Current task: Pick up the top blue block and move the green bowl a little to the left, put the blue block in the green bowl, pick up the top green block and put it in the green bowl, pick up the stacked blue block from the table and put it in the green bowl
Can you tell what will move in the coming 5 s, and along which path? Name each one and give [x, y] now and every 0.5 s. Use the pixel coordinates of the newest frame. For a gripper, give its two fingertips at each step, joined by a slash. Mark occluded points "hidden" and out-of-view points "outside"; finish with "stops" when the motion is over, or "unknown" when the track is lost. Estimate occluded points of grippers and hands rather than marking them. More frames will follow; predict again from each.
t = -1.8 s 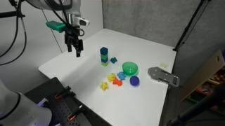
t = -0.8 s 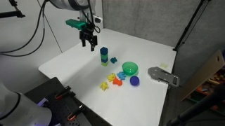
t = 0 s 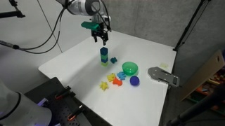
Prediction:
dark teal-blue block: [104, 51] [104, 51] [104, 51] [104, 51] [106, 50] [108, 49] [111, 50] [119, 56] [127, 63] [128, 64] [128, 65]
gripper: [104, 45]/[97, 43] [107, 46]/[99, 43] [107, 49]/[100, 46] [108, 50]/[102, 48] [107, 52]/[102, 50] [107, 49]/[103, 48] [114, 50]/[110, 49] [121, 60]/[118, 58] [129, 65]/[126, 62] [132, 65]/[130, 62] [132, 66]/[130, 63]

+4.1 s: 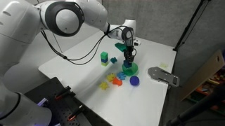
dark teal-blue block: [128, 64] [128, 64] [128, 65] [128, 66] [125, 68] [122, 69] [119, 70] [118, 70] [118, 68] [120, 66] [121, 65]
green bowl: [130, 69] [130, 69] [130, 69] [130, 69] [129, 69] [126, 69] [122, 70] stops
light blue toy: [121, 76] [121, 76] [121, 76] [121, 76] [121, 76] [119, 77] [118, 79] stops
gripper: [129, 65]/[127, 62] [132, 65]/[130, 62] [132, 66]/[130, 63] [129, 67]/[127, 64] [127, 69]/[125, 66] [124, 70]/[122, 67] [120, 71]/[118, 68] [118, 72]/[116, 69] [119, 70]/[117, 67] [122, 66]/[120, 63] [122, 66]/[121, 63]

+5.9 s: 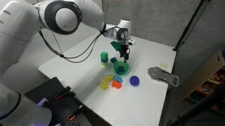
green block: [104, 55] [104, 55] [104, 55] [104, 55] [104, 55] [104, 55] [104, 55] [104, 55] [104, 55] [107, 55] [112, 57]
gripper: [125, 63]/[121, 58] [121, 52]/[116, 48] [115, 48]/[109, 45] [110, 51]/[104, 47] [109, 51]/[103, 47] [107, 51]/[101, 48] [108, 52]/[101, 49] [107, 55]/[100, 52] [106, 56]/[102, 54] [108, 54]/[104, 52] [114, 58]/[110, 56]

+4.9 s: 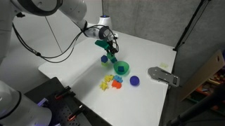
green block: [111, 56] [115, 62] [119, 67] [120, 67] [119, 67] stops
gripper: [112, 57]/[109, 55] [117, 64]/[114, 61] [120, 68]/[117, 65] [121, 68]/[118, 65] [122, 67]/[117, 62] [117, 61]/[112, 56] [109, 55]/[104, 51] [106, 59]/[100, 55] [106, 59]/[99, 56] [106, 59]/[99, 56] [107, 60]/[100, 57]

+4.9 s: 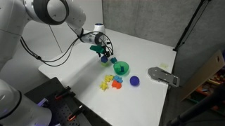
blue block: [104, 59] [105, 58] [107, 56] [115, 56] [122, 58] [124, 62] [124, 65] stops
gripper: [107, 60]/[100, 57] [107, 60]/[103, 59] [109, 57]/[106, 55] [117, 57]/[114, 55] [123, 59]/[120, 57] [124, 63]/[121, 60] [124, 64]/[120, 60] [121, 58]/[115, 54] [111, 53]/[106, 48] [104, 50]/[98, 46] [104, 43]/[97, 38]

